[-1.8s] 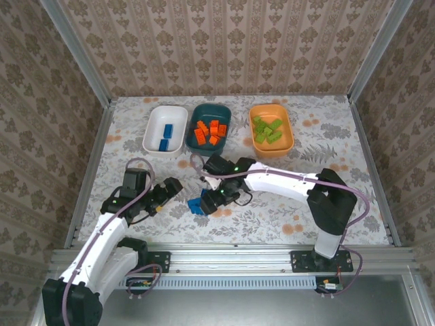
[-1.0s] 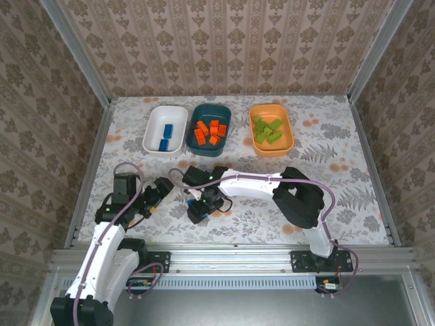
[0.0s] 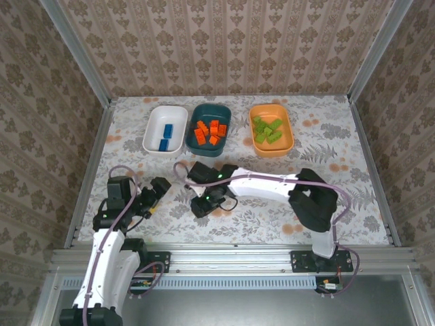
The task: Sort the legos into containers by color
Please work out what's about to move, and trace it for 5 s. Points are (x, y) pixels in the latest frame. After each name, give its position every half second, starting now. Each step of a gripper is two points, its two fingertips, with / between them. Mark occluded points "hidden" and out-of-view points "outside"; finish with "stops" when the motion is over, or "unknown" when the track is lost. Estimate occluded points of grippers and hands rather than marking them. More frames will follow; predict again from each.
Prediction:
blue lego brick: (168, 130) (168, 130) (169, 127) (170, 122) stops
blue lego brick: (163, 145) (163, 145) (160, 144) (154, 141) (156, 141) (157, 141) (157, 141) (157, 141) (157, 141) (157, 141) hidden
blue lego brick: hidden (184, 145) (180, 144) (174, 142) stops
robot's left gripper: (158, 202)/(169, 185) (162, 196)/(172, 181) (161, 197)/(171, 182) (159, 198)/(168, 182) (158, 195)/(169, 180) (180, 190)/(202, 191) (192, 193)/(207, 211) (194, 196)/(205, 209) (198, 204)/(201, 207) (200, 195)/(203, 198) (171, 151)/(174, 150)
robot's right gripper: (198, 213)/(203, 210) (196, 175)/(201, 175) (169, 135)/(173, 136) (169, 131)/(177, 135) (168, 128)/(176, 132) (205, 131)/(215, 133) (250, 174)/(261, 176) (252, 176)/(263, 178) stops

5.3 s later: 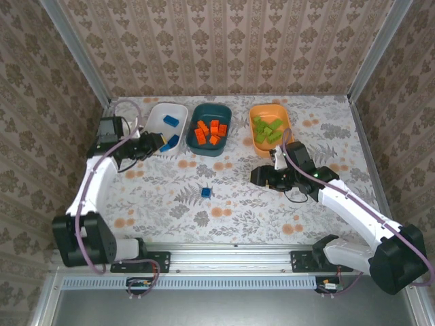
blue lego brick: (163, 146) (159, 135) (162, 132) (163, 131) stops
robot's left gripper: (163, 144)/(165, 142) (159, 132)/(162, 130) (162, 131)/(165, 129) (165, 126)/(168, 125) (165, 128)/(169, 127) (162, 129)/(172, 125) (156, 122)/(172, 118) (165, 130)/(188, 131) (178, 187)/(201, 191) (193, 192)/(211, 196) (199, 194)/(212, 197)
robot's right gripper: (250, 178)/(262, 181) (240, 189)/(254, 191) (225, 195)/(240, 194) (230, 199)/(246, 197) (233, 200)/(251, 199) (233, 201)/(252, 199) (233, 201)/(252, 199) (255, 176)/(277, 176) (267, 177)/(288, 181) (262, 181)/(281, 187) (261, 183)/(280, 188)

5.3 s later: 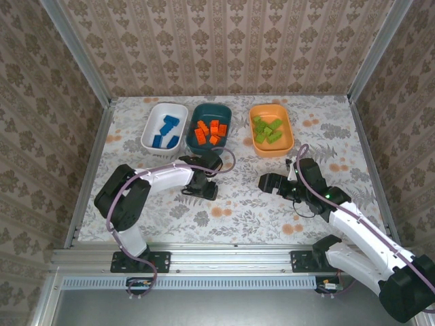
robot's left gripper: (202, 194)/(211, 196) (205, 194)/(211, 195) (210, 184)/(216, 184) (200, 157)/(205, 154) (177, 111)/(181, 108) (165, 90)/(171, 88) (160, 108)/(166, 107) (158, 116)/(164, 115) (159, 120)/(165, 119) (156, 121)/(168, 119) (154, 121)/(170, 118)
robot's right gripper: (260, 182)/(279, 187) (260, 182)/(279, 188) (258, 184)/(277, 190) (254, 186)/(272, 191) (249, 183)/(267, 189) (245, 187)/(263, 191) (239, 189)/(257, 193) (233, 192)/(252, 195) (230, 192)/(249, 195) stops

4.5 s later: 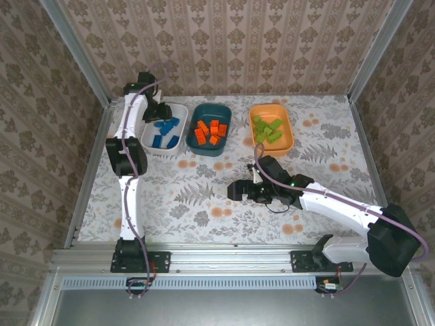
robot's left gripper: (156, 121)/(168, 119) (154, 121)/(170, 118) (160, 102)/(183, 99) (152, 121)/(175, 119) (140, 138)/(166, 138) (119, 145)/(146, 142) (121, 152)/(146, 149) (132, 148)/(155, 149) (136, 150)/(159, 152) (131, 152)/(155, 152) (132, 154)/(156, 154)
robot's right gripper: (229, 194)/(249, 196) (228, 195)/(248, 197) (225, 188)/(245, 189) (244, 147)/(266, 148) (272, 139)/(300, 132) (287, 147)/(312, 144) (288, 146)/(312, 144) (289, 145)/(313, 144) (289, 147)/(313, 146) (291, 154)/(315, 153) (292, 149)/(316, 149)

